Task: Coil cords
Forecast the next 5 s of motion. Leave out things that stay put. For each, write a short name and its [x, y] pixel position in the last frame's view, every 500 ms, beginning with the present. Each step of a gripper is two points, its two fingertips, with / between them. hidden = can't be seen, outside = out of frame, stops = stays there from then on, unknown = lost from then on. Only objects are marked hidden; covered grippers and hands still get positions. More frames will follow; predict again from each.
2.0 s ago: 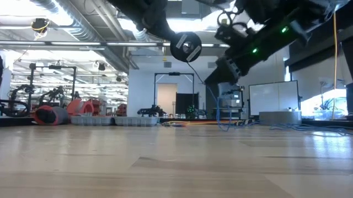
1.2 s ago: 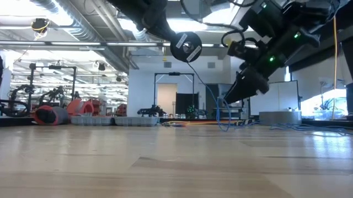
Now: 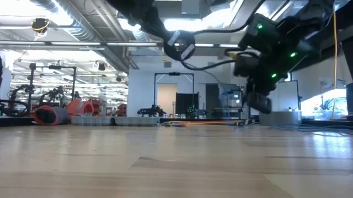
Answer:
black cable spool: [180, 45] [145, 43] [115, 47] [123, 54] [140, 57] [157, 47] [161, 43] [166, 40] [162, 46] [170, 69] [192, 64]
blue cord: [267, 120] [273, 119] [268, 118] [266, 120] [257, 124] [260, 123] [261, 122] [263, 122] stops
robot's left gripper: [171, 38]/[171, 38] [138, 36]/[138, 36] [109, 41]/[109, 41] [119, 45]/[119, 45] [135, 51]/[135, 51] [153, 40]/[153, 40] [162, 31]/[162, 31] [163, 32]/[163, 32] [154, 40]/[154, 40] [164, 61]/[164, 61] [182, 61]/[182, 61]
robot's right gripper: [243, 100]/[243, 100] [265, 104]/[265, 103] [266, 106]/[266, 106] [270, 114]/[270, 113] [285, 121]/[285, 118] [205, 71]/[206, 71] [170, 79]/[173, 78] [170, 87]/[171, 86] [192, 84]/[193, 84] [188, 53]/[189, 53] [179, 47]/[179, 47]

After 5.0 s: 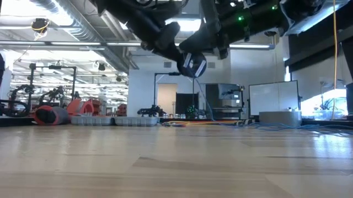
black cable spool: [192, 64] [192, 55] [191, 45] [193, 40] [192, 35] [190, 39] [189, 42] [191, 38] [192, 34] [185, 44] [186, 54]
robot's left gripper: [182, 61]/[182, 61] [183, 47]/[183, 47] [181, 44]/[181, 44] [183, 39]/[183, 39] [179, 26]/[179, 26] [178, 44]/[178, 44] [180, 40]/[180, 40] [180, 39]/[180, 39] [181, 37]/[181, 37] [170, 44]/[170, 44] [171, 61]/[171, 61]
robot's right gripper: [179, 47]/[179, 47] [185, 66]/[185, 66] [187, 71]/[187, 71] [205, 90]/[208, 85] [226, 96]/[227, 90] [219, 91]/[220, 89] [218, 88]/[217, 87] [194, 96]/[194, 94] [197, 100]/[197, 100] [210, 99]/[210, 99] [217, 70]/[217, 70]

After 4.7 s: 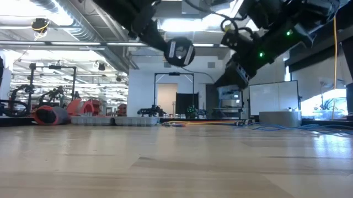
black cable spool: [180, 52] [190, 55] [200, 59] [200, 49] [196, 37] [196, 39] [196, 40] [189, 49] [192, 60] [199, 65] [200, 65]
blue cord: [269, 122] [271, 122] [272, 122] [272, 122] [272, 122] [272, 122] [272, 122] [275, 122] [278, 120] [281, 118] [281, 119]
robot's left gripper: [169, 50]/[169, 50] [175, 68]/[175, 68] [191, 62]/[191, 62] [186, 44]/[186, 44] [185, 39]/[185, 39] [185, 40]/[185, 40] [184, 40]/[184, 40] [178, 46]/[178, 46] [177, 63]/[177, 63] [191, 64]/[191, 64] [187, 69]/[187, 69]
robot's right gripper: [215, 85]/[215, 85] [207, 57]/[207, 57] [188, 53]/[188, 53] [192, 70]/[192, 70] [193, 75]/[195, 75] [195, 83]/[197, 82] [195, 92]/[195, 92] [212, 83]/[212, 83] [215, 63]/[216, 63] [197, 46]/[197, 47] [203, 52]/[203, 52]

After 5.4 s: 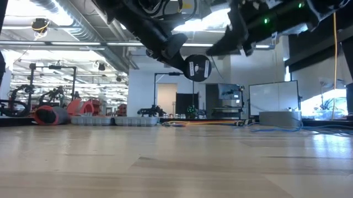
black cable spool: [197, 68] [197, 62] [197, 62] [203, 56] [205, 48] [203, 37] [202, 23] [201, 24] [201, 26] [199, 29] [196, 38]
robot's left gripper: [186, 70]/[186, 70] [186, 69]/[186, 69] [186, 69]/[186, 69] [194, 64]/[194, 64] [196, 53]/[196, 53] [197, 39]/[197, 39] [195, 37]/[195, 37] [193, 39]/[193, 39] [192, 41]/[192, 41] [193, 39]/[193, 39] [183, 60]/[183, 60]
robot's right gripper: [206, 52]/[206, 53] [200, 41]/[200, 42] [194, 42]/[194, 43] [194, 43]/[194, 43] [191, 54]/[191, 54] [191, 62]/[193, 63] [211, 63]/[212, 62] [209, 71]/[210, 69] [214, 74]/[214, 73] [219, 73]/[219, 73] [221, 56]/[221, 56]

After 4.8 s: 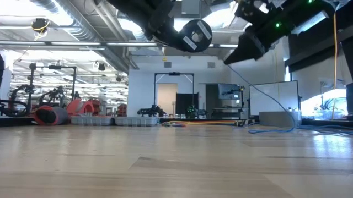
black cable spool: [196, 36] [197, 42] [197, 48] [198, 54] [198, 51] [198, 51] [197, 53] [199, 54] [198, 43] [194, 35] [193, 34]
blue cord: [280, 115] [278, 119] [276, 122] [274, 125] [274, 125] [274, 125] [274, 123] [270, 121] [268, 123] stops
robot's left gripper: [186, 49]/[186, 49] [181, 70]/[181, 70] [190, 64]/[190, 64] [188, 63]/[188, 63] [188, 61]/[188, 61] [189, 60]/[189, 60] [186, 64]/[186, 64] [191, 65]/[191, 65] [193, 50]/[193, 50] [183, 47]/[183, 47] [183, 47]/[183, 47]
robot's right gripper: [224, 62]/[224, 62] [212, 44]/[212, 44] [188, 38]/[188, 38] [210, 32]/[211, 33] [221, 98]/[222, 94] [216, 102]/[217, 101] [218, 67]/[218, 67] [191, 40]/[191, 40] [189, 60]/[189, 60] [195, 69]/[196, 69] [219, 44]/[220, 44]

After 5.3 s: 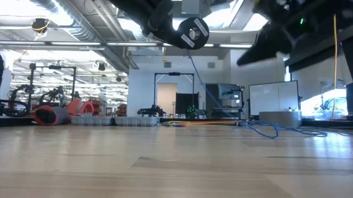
black cable spool: [193, 34] [193, 33] [193, 33] [194, 33] [197, 43] [200, 54] [200, 52] [199, 43] [199, 34] stops
blue cord: [267, 123] [267, 123] [267, 123] [267, 123] [268, 113] [269, 104] [265, 102] [258, 104] [251, 106] stops
robot's left gripper: [184, 46]/[184, 46] [185, 45]/[185, 45] [185, 45]/[185, 45] [184, 45]/[184, 45] [179, 54]/[179, 54] [188, 67]/[188, 67] [197, 63]/[197, 63] [195, 47]/[195, 47] [191, 47]/[191, 47] stops
robot's right gripper: [237, 65]/[237, 63] [227, 93]/[226, 92] [215, 101]/[215, 99] [214, 105]/[214, 105] [220, 66]/[221, 66] [214, 29]/[214, 29] [189, 38]/[189, 38] [190, 57]/[190, 57] [203, 79]/[204, 79] [221, 65]/[220, 69] [215, 85]/[215, 84]

